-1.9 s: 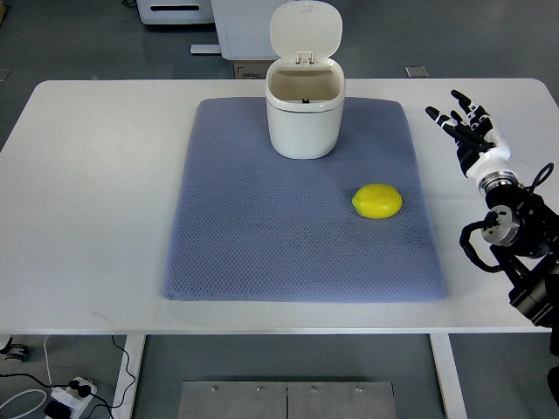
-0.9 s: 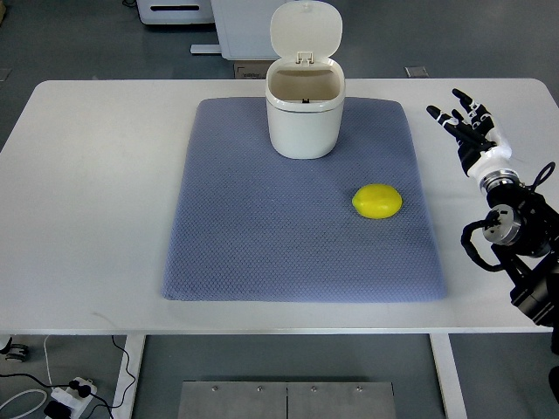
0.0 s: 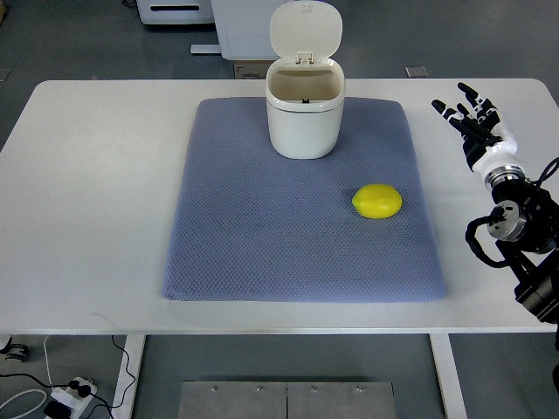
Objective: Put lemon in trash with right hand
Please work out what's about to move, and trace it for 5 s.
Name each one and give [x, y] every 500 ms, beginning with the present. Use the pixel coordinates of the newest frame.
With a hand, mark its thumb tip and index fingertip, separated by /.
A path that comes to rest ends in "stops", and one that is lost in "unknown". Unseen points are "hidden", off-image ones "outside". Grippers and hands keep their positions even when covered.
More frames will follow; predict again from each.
yellow lemon: [377, 202] [377, 202] [377, 202] [377, 202] [377, 202] [377, 202] [378, 201] [378, 200] [379, 198] [378, 191] [391, 151]
black and white robot hand: [433, 102]/[459, 85] [432, 102]/[459, 84] [432, 93]/[458, 74] [420, 99]/[442, 73] [403, 135]/[417, 95] [388, 176]/[395, 130] [378, 196]/[382, 151] [372, 206]/[375, 163] [366, 215]/[369, 175] [364, 203]/[366, 171] [377, 161]/[379, 131]

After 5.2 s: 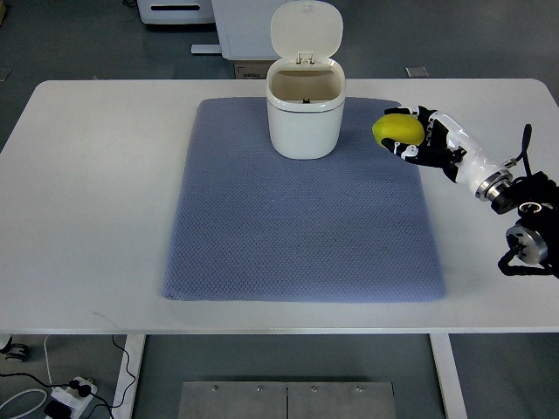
yellow lemon: [398, 132] [401, 84] [388, 54] [354, 49] [321, 45] [320, 56] [316, 87] hidden hidden hidden hidden
black and white robot hand: [383, 141]/[386, 111] [383, 94]/[387, 63] [369, 65]/[373, 34] [336, 63]/[338, 32] [303, 61]/[304, 30] [302, 73]/[302, 42] [304, 86]/[303, 51] [314, 90]/[314, 48] [349, 78]/[354, 36] [391, 76]/[404, 40] [423, 91]/[442, 68]

